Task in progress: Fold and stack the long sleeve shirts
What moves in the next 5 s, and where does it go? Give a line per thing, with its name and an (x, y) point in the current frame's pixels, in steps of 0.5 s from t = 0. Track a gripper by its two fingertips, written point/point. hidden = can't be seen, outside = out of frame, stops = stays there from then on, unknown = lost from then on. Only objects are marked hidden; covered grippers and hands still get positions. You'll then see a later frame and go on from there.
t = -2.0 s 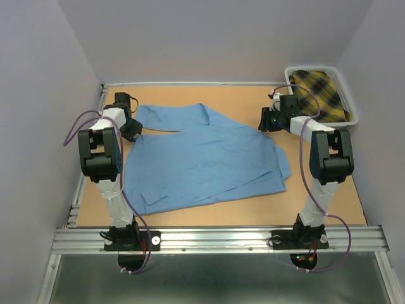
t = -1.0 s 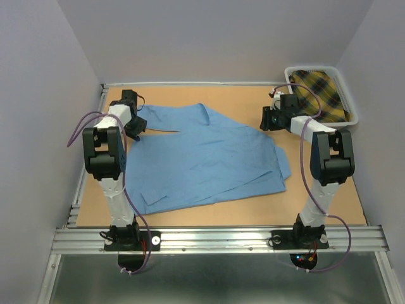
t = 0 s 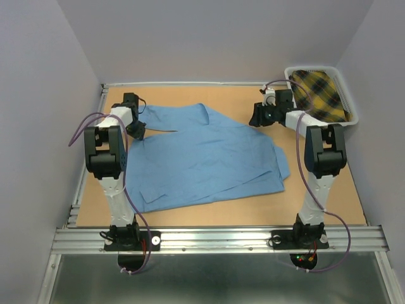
robot's left gripper: (141, 140)/(141, 140) (141, 139)/(141, 139) (138, 138)/(138, 138) (137, 131)/(137, 131) (140, 136)/(140, 136) (141, 145)/(141, 145) (142, 143)/(142, 143) (142, 143)/(142, 143) (141, 147)/(141, 147) stops
robot's right gripper: (249, 124)/(255, 123) (240, 127)/(245, 125) (243, 125)/(243, 125) (249, 121)/(249, 121) (252, 130)/(252, 130) (252, 132)/(255, 131) (254, 130)/(258, 129) (244, 140)/(247, 140) (252, 141)/(255, 142) (258, 139)/(261, 140) (257, 114)/(263, 114)

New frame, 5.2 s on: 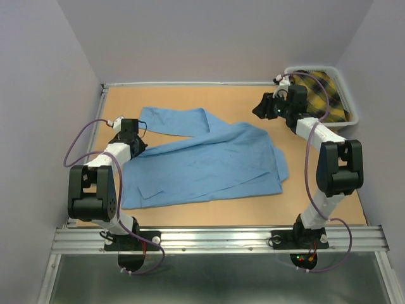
robot's right gripper: (253, 111)/(259, 110) (242, 125)/(246, 124) (243, 123)/(243, 123) (246, 126)/(246, 126) (246, 140)/(250, 139) (237, 131)/(243, 129) (234, 149)/(239, 149) (242, 140)/(243, 140) (246, 125)/(251, 126) (236, 112)/(243, 111) (231, 135)/(238, 133)

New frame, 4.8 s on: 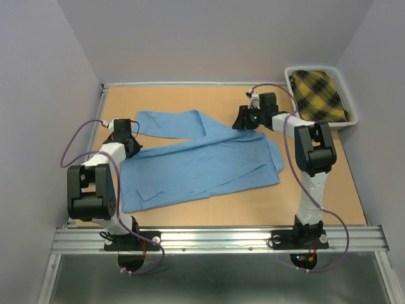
robot's left gripper: (135, 151)/(135, 151) (134, 150)/(134, 150) (134, 150)/(134, 150) (134, 144)/(134, 144) (134, 145)/(134, 145) (134, 151)/(134, 151) (128, 158)/(139, 147) (136, 146)/(147, 136) (143, 161)/(153, 151) stops
robot's right gripper: (232, 127)/(238, 126) (236, 145)/(243, 143) (236, 136)/(239, 135) (235, 124)/(235, 124) (238, 125)/(238, 125) (241, 136)/(241, 135) (241, 144)/(243, 143) (241, 140)/(243, 139) (257, 126)/(263, 127) (265, 138)/(270, 142) (260, 143)/(263, 146)

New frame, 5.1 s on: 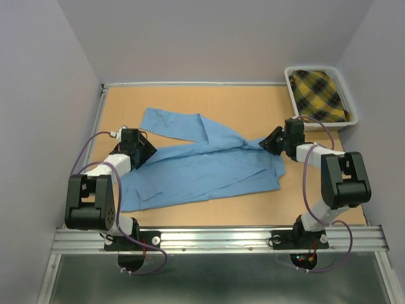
light blue long sleeve shirt: (199, 163) (202, 165) (202, 165) (201, 165) (202, 165) (202, 166) (202, 166) (202, 166) (203, 166) (206, 163) (208, 166)
robot's left gripper: (144, 160)/(155, 151) (145, 161)/(155, 152) (144, 161)/(155, 152) (141, 163)/(152, 154) (141, 167)/(151, 158) (135, 128)/(148, 116) (149, 123)/(160, 111) (154, 123)/(163, 111) (161, 117)/(161, 117) (185, 85)/(185, 85) (221, 104)/(221, 104)
robot's right gripper: (260, 144)/(262, 146) (269, 138)/(269, 138) (271, 134)/(273, 139) (259, 119)/(263, 124) (255, 143)/(258, 148) (263, 132)/(271, 136) (262, 139)/(274, 141) (260, 142)/(273, 143) (259, 142)/(272, 143) (261, 140)/(274, 141) (268, 136)/(281, 136)

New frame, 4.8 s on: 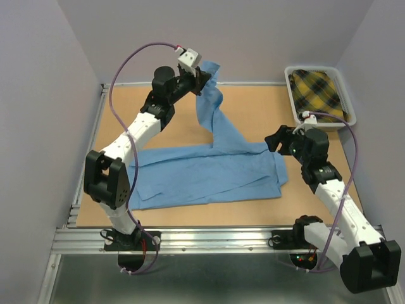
light blue long sleeve shirt: (208, 162) (207, 170) (207, 174) (207, 175) (207, 175) (207, 175) (208, 174) (208, 174) (208, 174) (208, 174) (207, 168)
robot's left gripper: (210, 75)/(210, 75) (223, 146)/(223, 146) (192, 157)/(200, 169) (166, 152)/(179, 149) (156, 150)/(167, 144) (153, 153)/(164, 146) (148, 149)/(158, 142) (161, 143)/(175, 136) (198, 176)/(213, 171) (210, 175)/(215, 174) (200, 151)/(200, 151)
robot's right gripper: (265, 137)/(278, 138) (269, 138)/(282, 138) (263, 144)/(276, 144) (263, 143)/(275, 149) (265, 141)/(269, 144) (264, 144)/(265, 144) (266, 141)/(266, 141) (270, 121)/(277, 127) (271, 127)/(283, 133) (270, 134)/(281, 140) (270, 134)/(281, 139)

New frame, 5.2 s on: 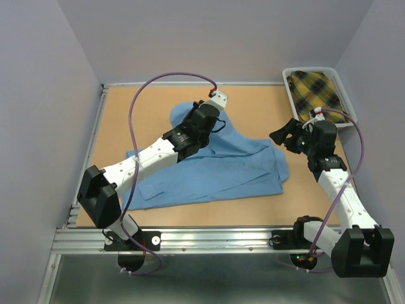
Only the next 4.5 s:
light blue long sleeve shirt: (206, 165) (206, 168) (205, 171) (205, 173) (205, 173) (205, 173) (205, 173) (205, 173) (207, 171) (212, 166)
robot's left gripper: (191, 111)/(191, 111) (175, 119)/(175, 119) (173, 152)/(177, 156) (159, 141)/(182, 142) (147, 152)/(165, 143) (150, 165)/(165, 158) (169, 181)/(184, 178) (167, 183)/(177, 179) (171, 177)/(181, 173) (182, 156)/(192, 154)
robot's right gripper: (270, 134)/(282, 139) (271, 133)/(282, 138) (268, 137)/(279, 142) (262, 144)/(274, 150) (256, 139)/(267, 145) (256, 140)/(267, 145) (257, 137)/(268, 142) (256, 138)/(267, 143) (257, 152)/(266, 161) (268, 138)/(276, 147)

